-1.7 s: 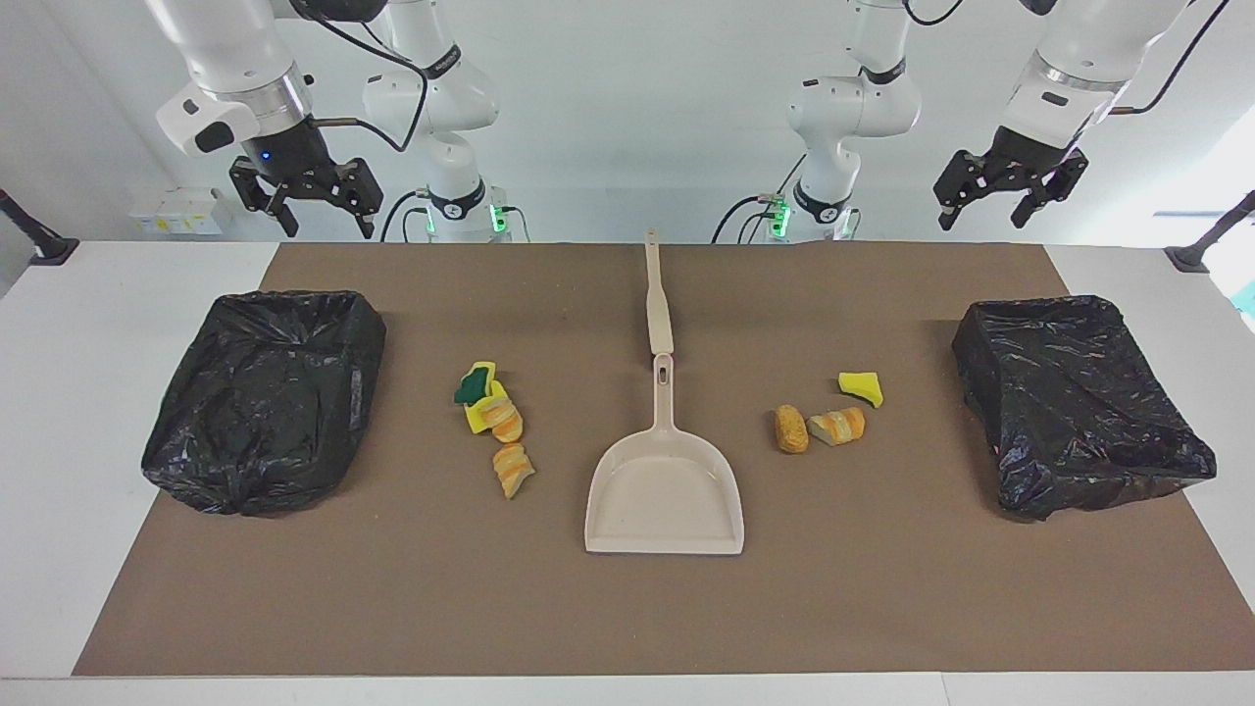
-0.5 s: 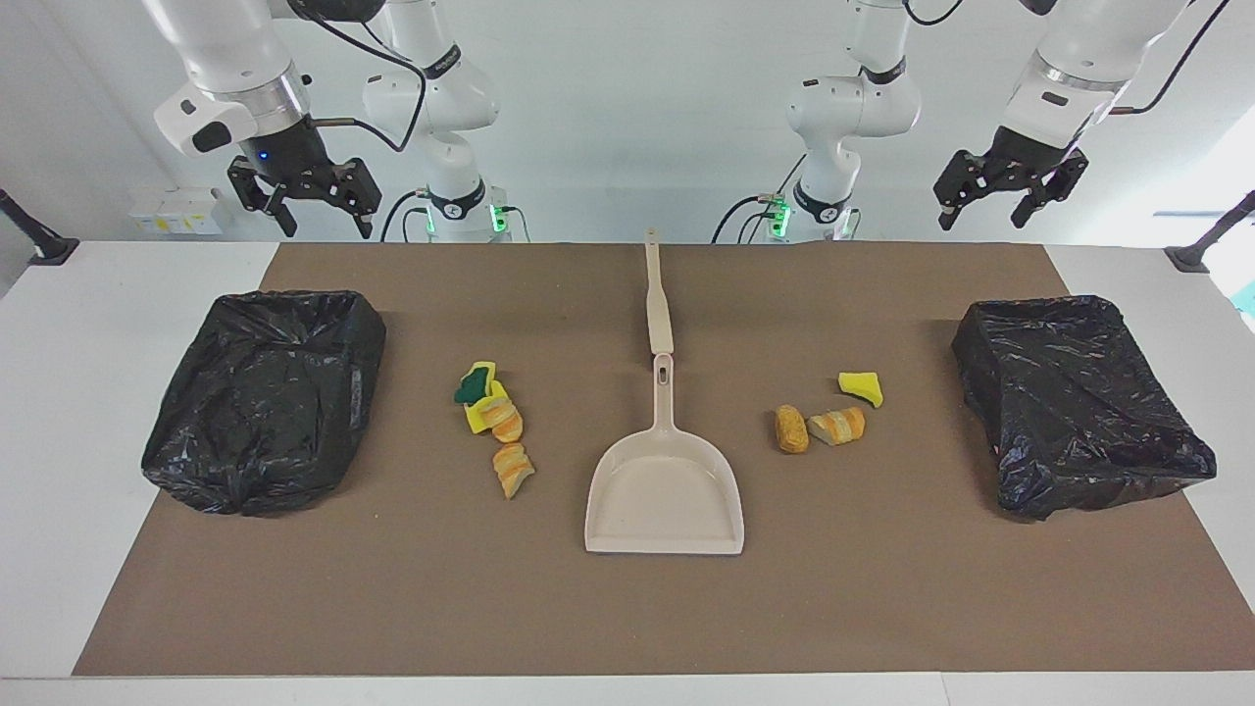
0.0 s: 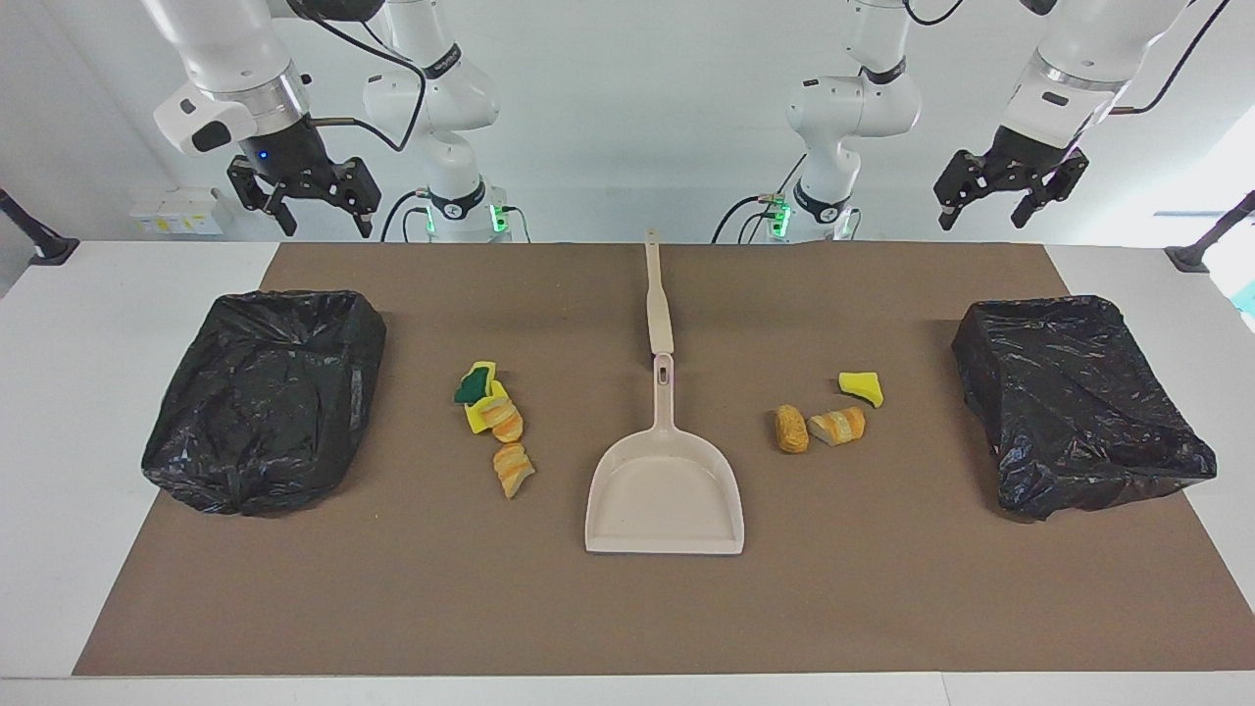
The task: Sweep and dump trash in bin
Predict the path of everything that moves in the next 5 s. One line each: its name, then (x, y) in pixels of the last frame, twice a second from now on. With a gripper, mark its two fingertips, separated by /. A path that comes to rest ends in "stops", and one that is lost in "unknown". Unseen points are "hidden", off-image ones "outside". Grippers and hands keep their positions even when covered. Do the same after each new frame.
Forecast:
robot's right gripper: (294, 232)/(364, 234) (294, 232)/(364, 233) (294, 231)/(364, 233) (295, 231)/(365, 233) (305, 236)/(375, 237) (353, 272)/(421, 271) (461, 330)/(524, 330) (559, 362)/(618, 366) (632, 389)/(687, 394) (645, 399)/(692, 403) (655, 404)/(673, 406)

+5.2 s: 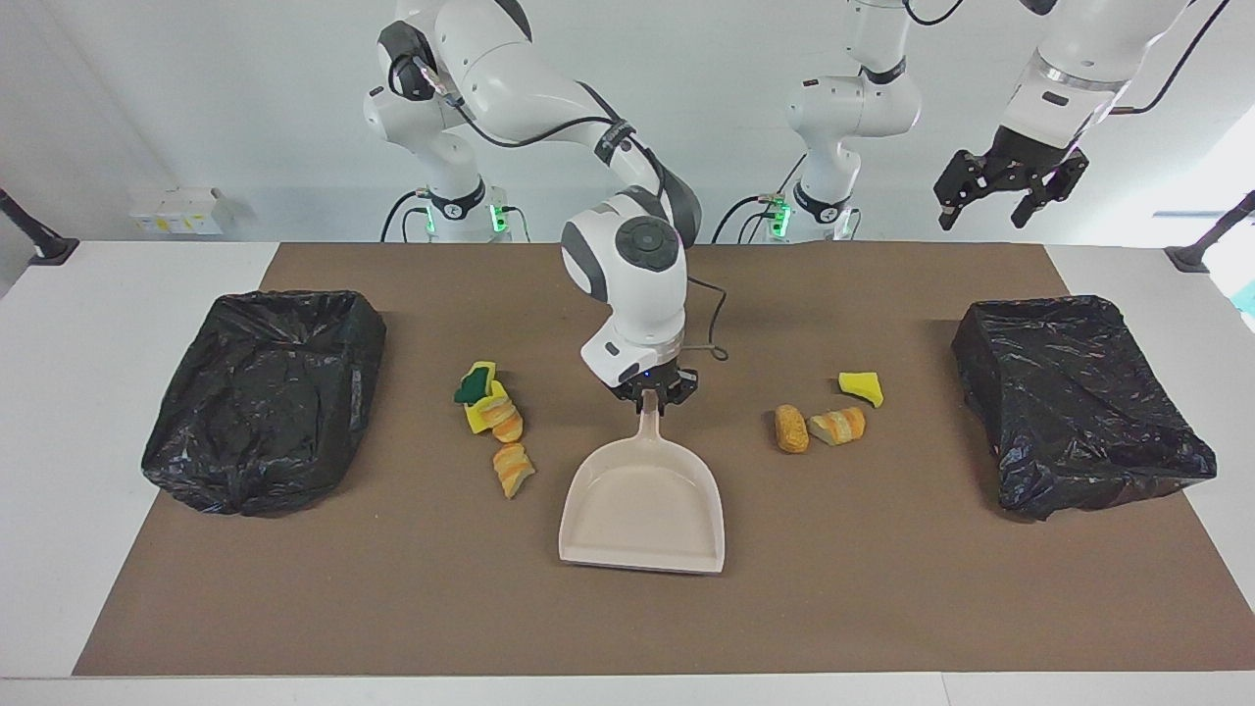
beige dustpan: (643, 496) (635, 500) (638, 474) (589, 433) (548, 408) (545, 406) (547, 404) (547, 404) (548, 404) (558, 402) (607, 402)
beige hand brush: hidden (657, 310) (657, 310) (657, 310) (657, 310) (657, 310) (657, 310) (657, 310) (661, 310) (676, 310) (793, 330)
robot's left gripper: (949, 225)/(1016, 222) (939, 223)/(1006, 220) (807, 235)/(868, 237) (709, 248)/(763, 246) (643, 269)/(690, 269) (636, 271)/(681, 272) (638, 273)/(676, 275) (640, 278)/(672, 278) (652, 279)/(664, 279) (689, 275)/(703, 273) (800, 298)/(813, 295)
robot's right gripper: (643, 410)/(662, 411) (596, 405)/(616, 401) (554, 393)/(568, 379) (487, 404)/(493, 387) (471, 401)/(472, 384) (472, 402)/(472, 385) (472, 401)/(473, 385) (472, 401)/(473, 384) (480, 400)/(480, 383) (495, 400)/(495, 383) (542, 397)/(543, 381)

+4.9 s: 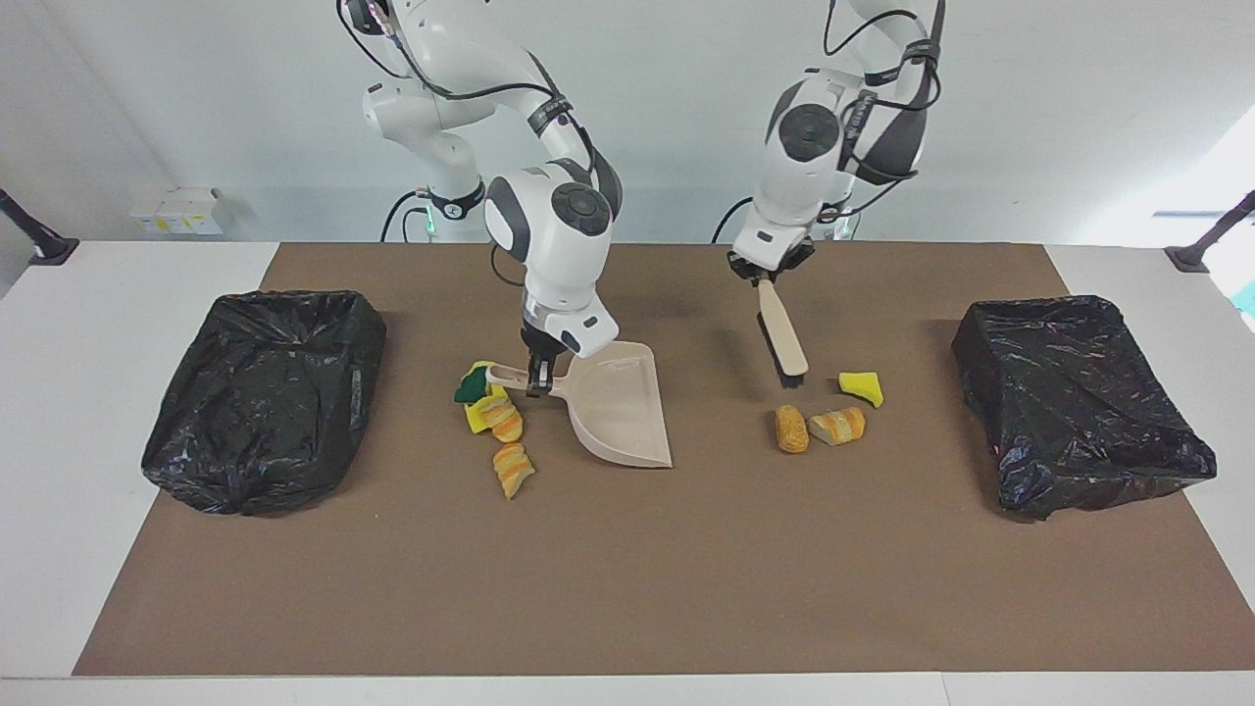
beige dustpan: (604, 402) (625, 402) (644, 404) (651, 404) (653, 406) (659, 406) (659, 406) (658, 406) (654, 404) (648, 402) (639, 402)
beige hand brush: (778, 328) (869, 346) (920, 371) (904, 381) (857, 388) (765, 380) (731, 382) (721, 370) (744, 353) (772, 351) (792, 377)
yellow sponge piece: (861, 386) (861, 386) (861, 386) (861, 386) (821, 392) (735, 388) (694, 402) (682, 402) (679, 400) (673, 398) (664, 396)
brown bread roll: (790, 428) (790, 428) (790, 428) (790, 428) (784, 428) (721, 447) (696, 447) (690, 445) (685, 442) (679, 439) (670, 439)
striped croissant piece: (837, 426) (837, 426) (837, 426) (837, 426) (825, 428) (743, 426) (727, 433) (723, 431) (734, 430) stops
robot's left gripper: (774, 290)/(788, 287) (887, 318)/(900, 316) (899, 341)/(912, 340) (867, 351)/(881, 350) (805, 354)/(819, 354) (748, 341)/(761, 342) (720, 344)/(733, 345) (710, 328)/(723, 330) (714, 295)/(728, 297) (770, 305)/(784, 306) (776, 347)/(789, 348)
robot's right gripper: (536, 396)/(537, 381) (561, 399)/(562, 384) (576, 399)/(577, 385) (578, 399)/(579, 385) (581, 399)/(582, 384) (586, 398)/(588, 384) (585, 399)/(587, 385) (584, 399)/(586, 385) (583, 400)/(585, 386) (575, 391)/(577, 377) (567, 389)/(568, 375)

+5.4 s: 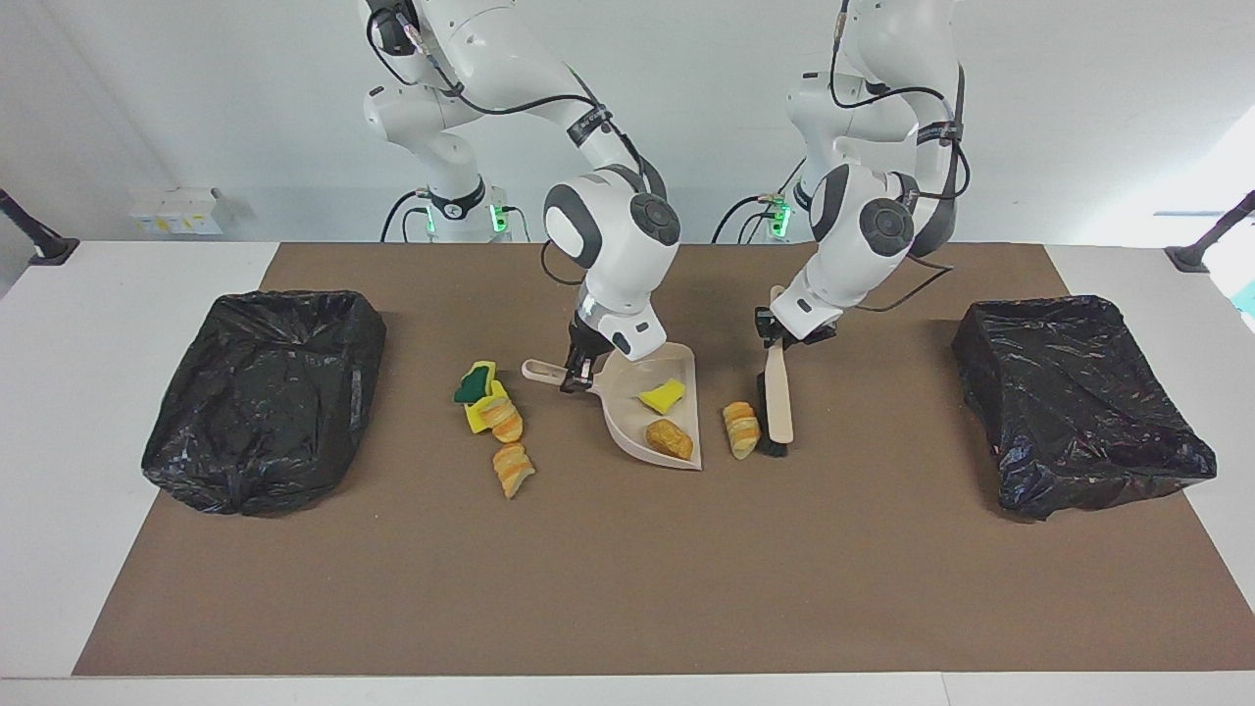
beige dustpan: (637, 402) (642, 404) (644, 404) (619, 401) (551, 388) (346, 370) (261, 368) (230, 356) (209, 339) (189, 321) (188, 318)
beige hand brush: (775, 386) (706, 360) (703, 339) (755, 301) (731, 302) (654, 316) stops
yellow sponge piece: (663, 396) (638, 394) (626, 394) (601, 396) (530, 385) (327, 362) (242, 355) (224, 344) (232, 335) (229, 324) (232, 321)
brown bread roll: (669, 439) (673, 440) (676, 443) (657, 438) (589, 427) (376, 415) (282, 415) (256, 402) (273, 389) (290, 385) (284, 386)
striped croissant piece: (741, 429) (668, 399) (652, 392) (627, 390) (559, 378) (365, 358) (284, 356) (272, 351) (303, 352) (324, 353) (324, 353)
robot's left gripper: (747, 338)/(760, 341) (699, 312)/(711, 316) (710, 287)/(724, 290) (735, 252)/(749, 250) (679, 266)/(693, 266) (641, 282)/(654, 282) (636, 286)/(648, 286) (629, 289)/(655, 289) (661, 312)/(708, 304) (755, 341)/(797, 323) (874, 310)/(920, 298)
robot's right gripper: (566, 392)/(567, 377) (571, 398)/(573, 384) (573, 403)/(574, 388) (528, 410)/(527, 394) (413, 389)/(412, 371) (250, 374)/(256, 355) (129, 347)/(140, 330) (110, 323)/(120, 307) (107, 293)/(116, 277) (70, 251)/(79, 237) (105, 271)/(112, 256)

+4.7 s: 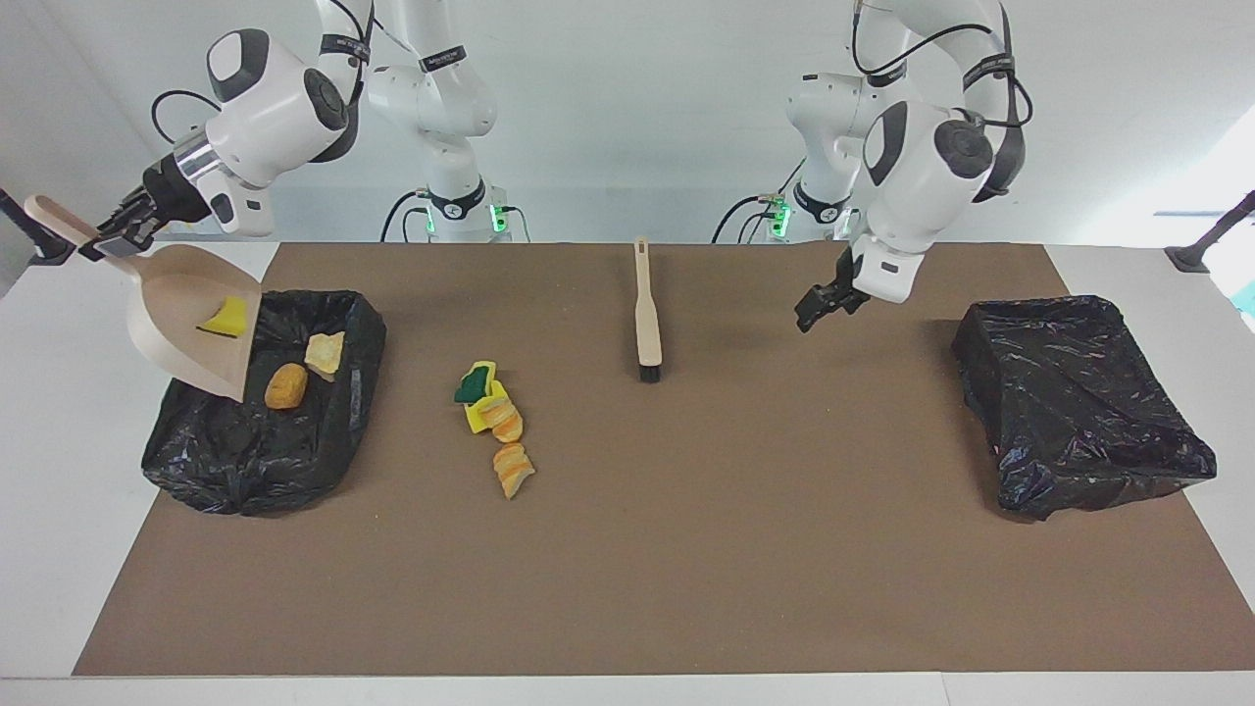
beige dustpan: (182, 314) (192, 322) (159, 298) (180, 322) (169, 296) (289, 318) (356, 338) (375, 346) (448, 402) (526, 420) (599, 441)
yellow sponge piece: (226, 318) (237, 324) (208, 300) (228, 326) (251, 353) (241, 367) stops
robot's left gripper: (802, 330)/(845, 313) (906, 299)/(957, 288) (949, 240)/(1011, 235) (965, 226)/(1030, 224) (967, 222)/(1034, 219) stops
robot's right gripper: (84, 253)/(91, 239) (74, 253)/(80, 238) (69, 247)/(73, 231) (103, 253)/(109, 237) (115, 242)/(122, 227) (175, 270)/(184, 255) (253, 309)/(263, 295) (304, 323)/(316, 309) (376, 331)/(396, 323) (498, 338)/(518, 334) (603, 353)/(622, 350)

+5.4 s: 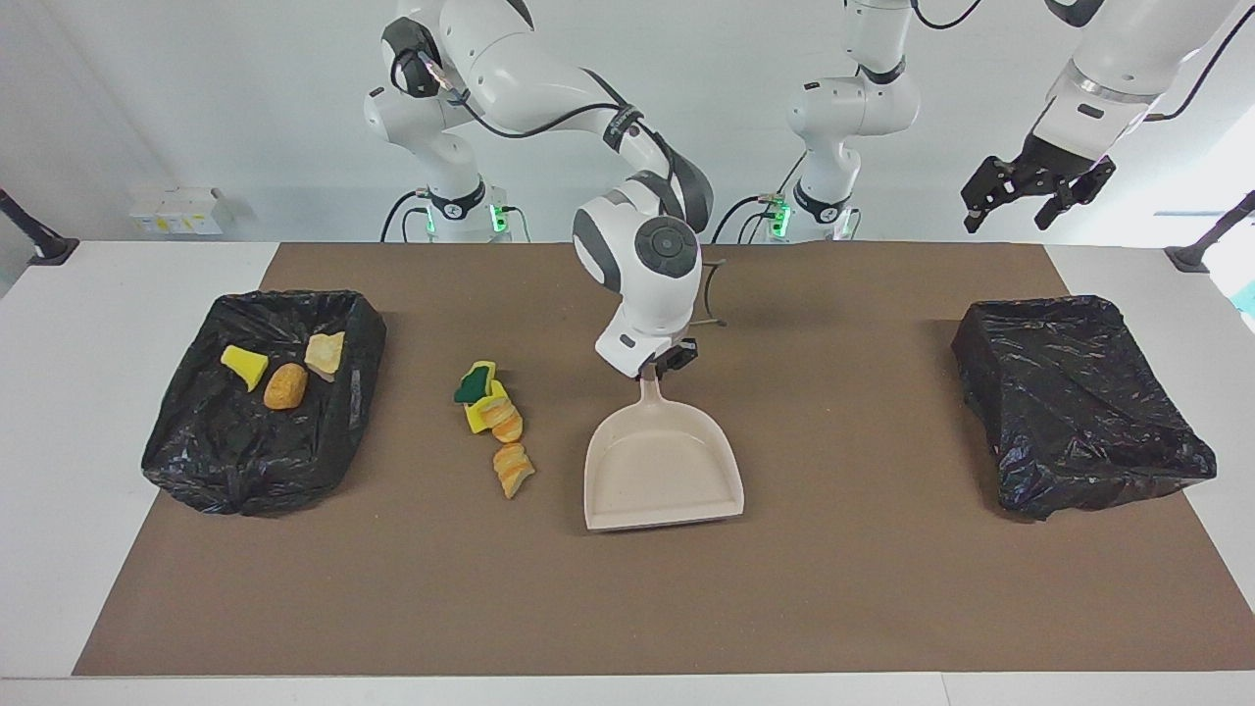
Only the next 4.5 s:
robot's right gripper: (638, 384)/(656, 383) (631, 395)/(664, 396) (611, 384)/(667, 380) (522, 387)/(582, 373) (421, 385)/(490, 371) (310, 357)/(388, 354) (267, 310)/(344, 311) (281, 263)/(351, 269) stops

